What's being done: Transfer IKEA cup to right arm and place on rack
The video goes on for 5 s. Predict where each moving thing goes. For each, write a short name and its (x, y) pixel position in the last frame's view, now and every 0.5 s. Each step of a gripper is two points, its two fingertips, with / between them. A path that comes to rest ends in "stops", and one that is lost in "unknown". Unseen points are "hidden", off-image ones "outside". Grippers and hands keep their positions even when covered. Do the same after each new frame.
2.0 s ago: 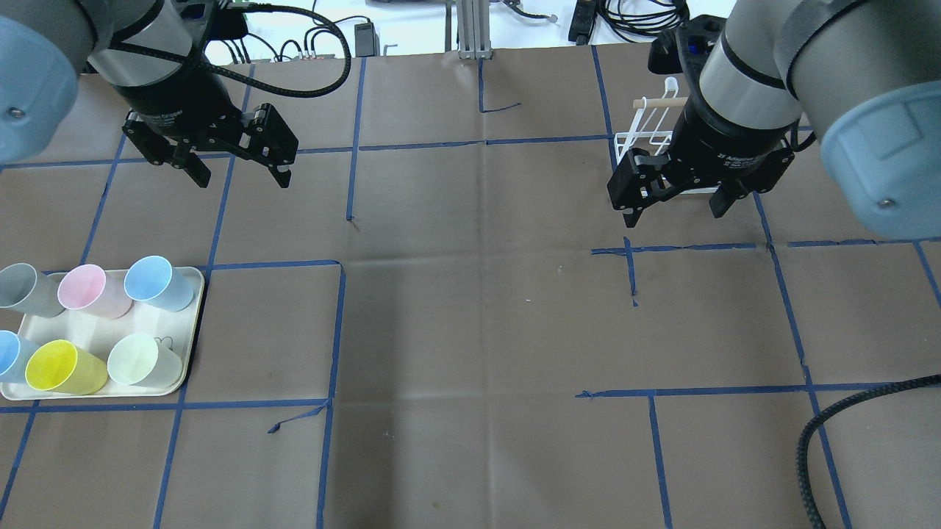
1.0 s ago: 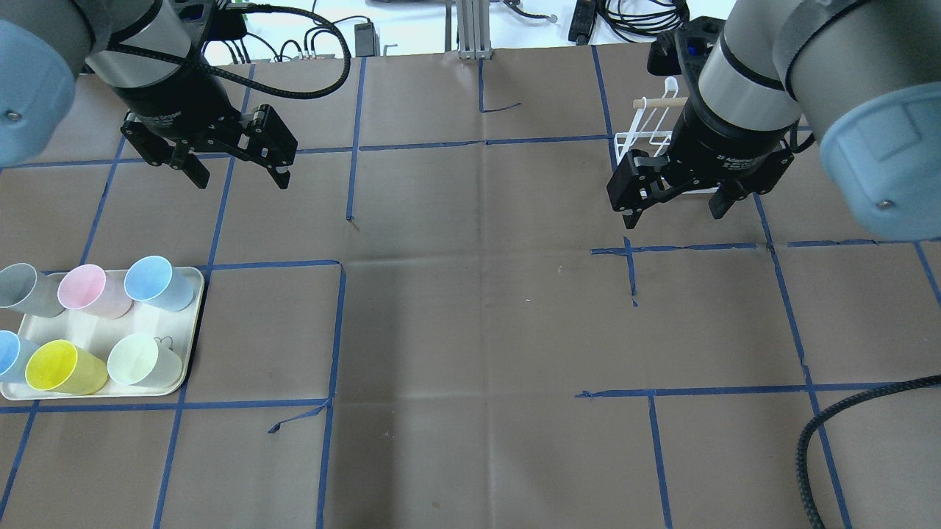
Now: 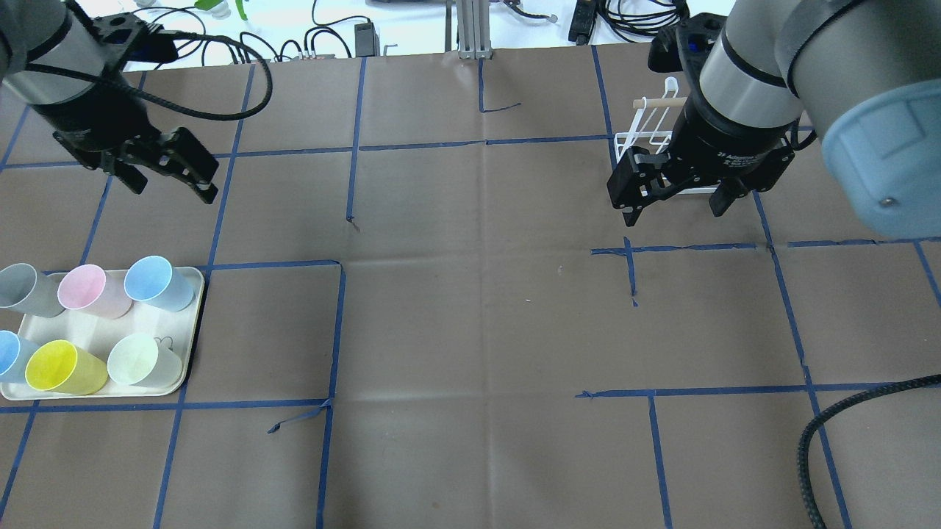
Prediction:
light blue cup: (159, 284) (159, 284) (159, 284) (159, 284) (159, 284) (159, 284) (145, 270) (122, 247) (99, 223) (109, 184) (185, 119)
robot's left gripper: (146, 189)/(211, 198) (96, 217)/(155, 223) (125, 233)/(180, 235) (149, 264)/(202, 263) (158, 285)/(209, 284) (148, 290)/(199, 289) (158, 289)/(188, 288) (170, 283)/(172, 283) (121, 224)/(123, 224) (117, 177)/(119, 177) (195, 112)/(196, 112)
robot's right gripper: (630, 219)/(709, 211) (630, 220)/(709, 212) (630, 220)/(709, 212) (630, 222)/(709, 214) (629, 222)/(708, 214) (629, 223)/(708, 215) (628, 223)/(707, 215) (627, 223)/(706, 215) (591, 206)/(664, 203) (526, 159)/(590, 162) (473, 134)/(528, 158)

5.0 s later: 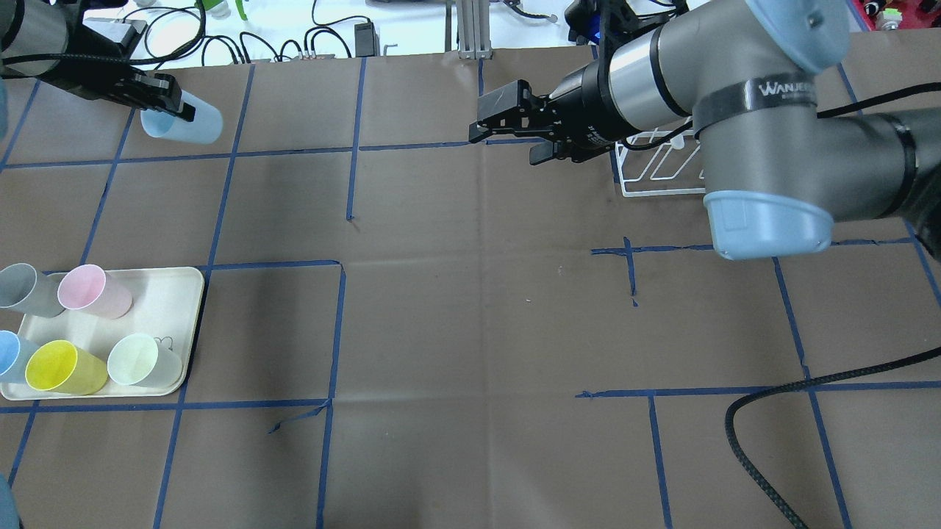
light blue cup: (182, 121) (264, 80) (349, 85) (416, 98) (434, 107) stops
robot's left gripper: (192, 114)/(193, 114) (271, 83)/(272, 83) (357, 102)/(358, 103) (426, 117)/(427, 118) (440, 127)/(441, 127) stops
robot's right gripper: (473, 135)/(528, 158) (471, 125)/(510, 173) (478, 105)/(501, 162) (496, 87)/(511, 149) (505, 86)/(518, 148) (507, 82)/(519, 143) (478, 91)/(490, 151) (457, 85)/(470, 146) (442, 88)/(456, 148) (434, 87)/(449, 146) (433, 90)/(446, 141)

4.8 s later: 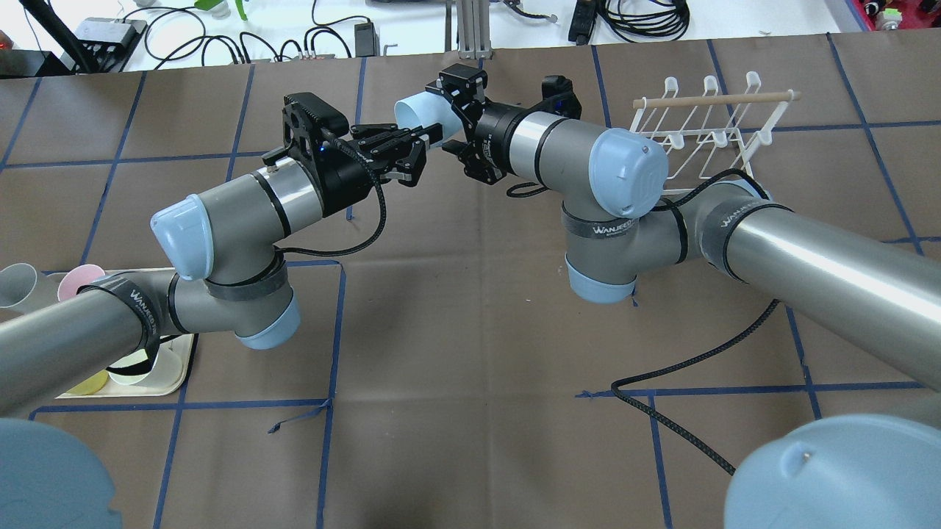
light blue cup: (432, 115) (430, 111) (428, 107) (428, 107) (431, 102) (453, 87) (502, 68) (561, 55) (603, 26) (644, 4) (672, 17)
robot's left gripper: (439, 127)/(440, 128) (439, 128)/(440, 129) (436, 125)/(439, 127) (430, 120)/(440, 125) (402, 109)/(442, 130) (346, 111)/(389, 129) (289, 117)/(336, 121) (260, 129)/(313, 118) (251, 166)/(315, 153) (203, 201)/(279, 193) (188, 199)/(266, 193)
robot's right gripper: (433, 89)/(448, 144) (432, 83)/(445, 134) (430, 80)/(440, 127) (429, 82)/(439, 126) (430, 80)/(439, 124) (452, 55)/(460, 100) (496, 35)/(511, 75) (556, 32)/(587, 54) (614, 9)/(652, 21) outside outside

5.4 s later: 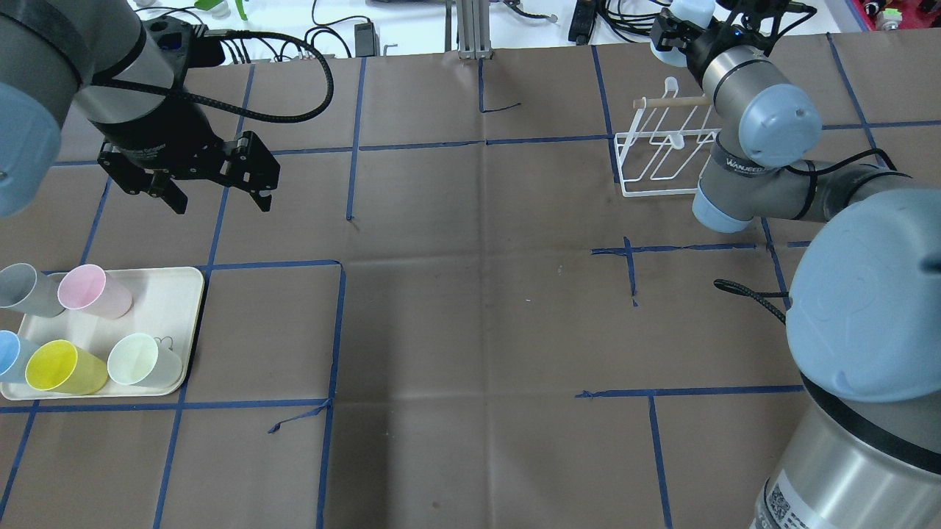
light blue cup: (681, 31) (681, 39) (682, 48) (681, 56) (678, 63) (671, 80) (663, 101) stops
off-white cup: (144, 361) (144, 361) (144, 361) (144, 361) (144, 361) (144, 361) (144, 361) (144, 361) (136, 365) (115, 342) (86, 287)
robot's left gripper: (187, 210)/(264, 208) (135, 258)/(206, 258) (84, 309)/(151, 309) (75, 335)/(139, 336) (98, 347)/(159, 347) (118, 354)/(177, 354) (133, 361)/(189, 361) (138, 362)/(191, 362) (144, 371)/(174, 371) (148, 364)/(149, 364) (89, 295)/(91, 295)
robot's right gripper: (666, 15)/(704, 20) (664, 25)/(703, 29) (667, 38)/(704, 42) (665, 44)/(703, 49) (662, 54)/(699, 58) (658, 57)/(696, 61) (653, 54)/(703, 60) (657, 25)/(710, 30) outside outside outside

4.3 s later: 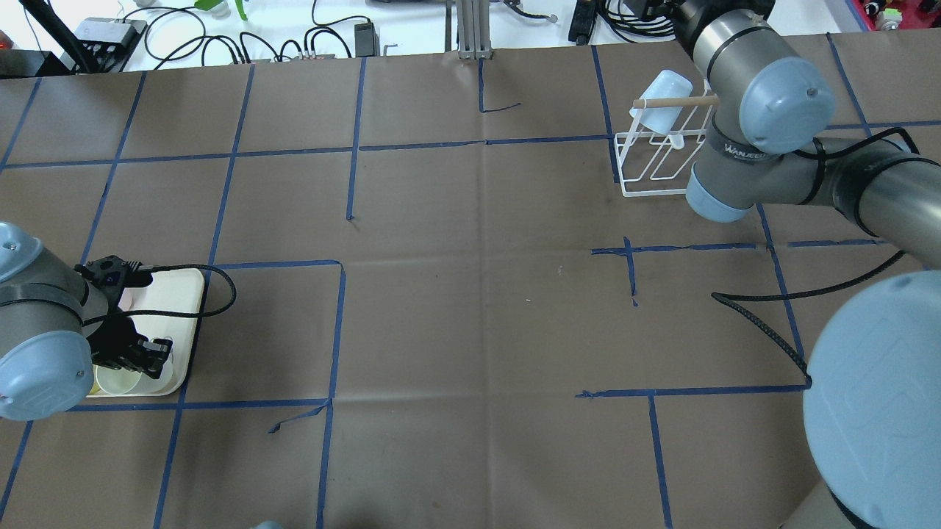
off-white cup: (128, 367) (99, 312) (71, 257) (90, 195) (171, 125) (251, 87) (330, 78) (375, 80) (383, 82) (390, 84) (391, 84)
robot's left gripper: (153, 373)/(159, 373) (122, 333)/(124, 333) (55, 256)/(58, 257) (105, 188)/(107, 188) (185, 116)/(186, 116) (260, 97)/(262, 98) (354, 92)/(355, 93) (393, 100)/(394, 101) (394, 99)/(396, 99) (405, 101)/(407, 102) (406, 100)/(408, 101)
robot's right gripper: outside outside outside/(566, 18) (486, 13)/(526, 53) (473, 36)/(500, 86) (468, 45)/(491, 98) (468, 48)/(488, 103) (470, 45)/(486, 103) (478, 69)/(485, 127) (473, 73)/(480, 131) (448, 67)/(457, 125)

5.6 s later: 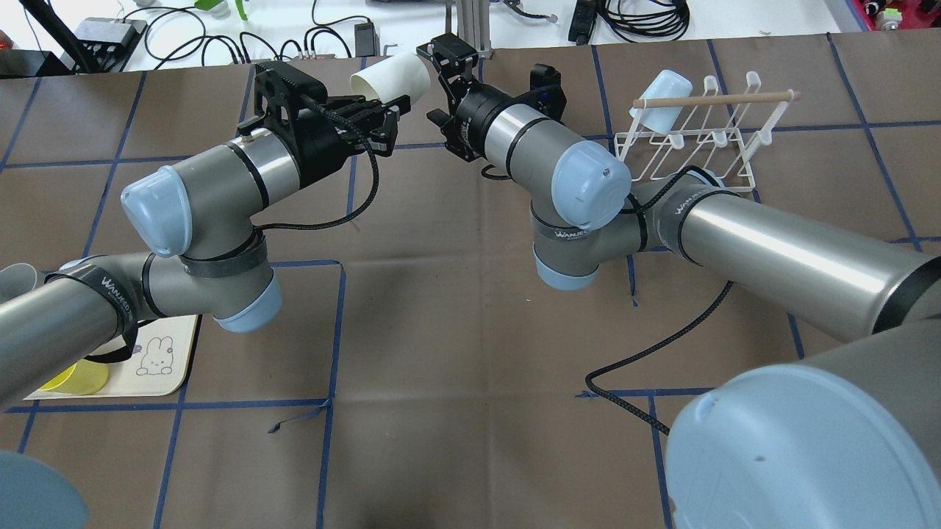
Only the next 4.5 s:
off-white cup: (391, 84) (391, 84) (390, 84) (388, 85) (384, 86) (378, 87) (386, 81) (424, 67) (493, 46) (563, 24)
robot's left gripper: (406, 100)/(408, 101) (406, 100)/(408, 101) (406, 100)/(408, 101) (406, 100)/(407, 101) (404, 99)/(406, 100) (383, 91)/(408, 102) (356, 89)/(405, 110) (285, 121)/(338, 133) (236, 126)/(290, 125) (216, 128)/(273, 117)
robot's right gripper: (425, 50)/(433, 111) (406, 47)/(415, 107) (401, 44)/(410, 104) (399, 49)/(408, 105) (393, 53)/(401, 96) (386, 55)/(395, 98) (392, 49)/(400, 93) (419, 28)/(425, 72) outside/(496, 37) outside/(583, 1)

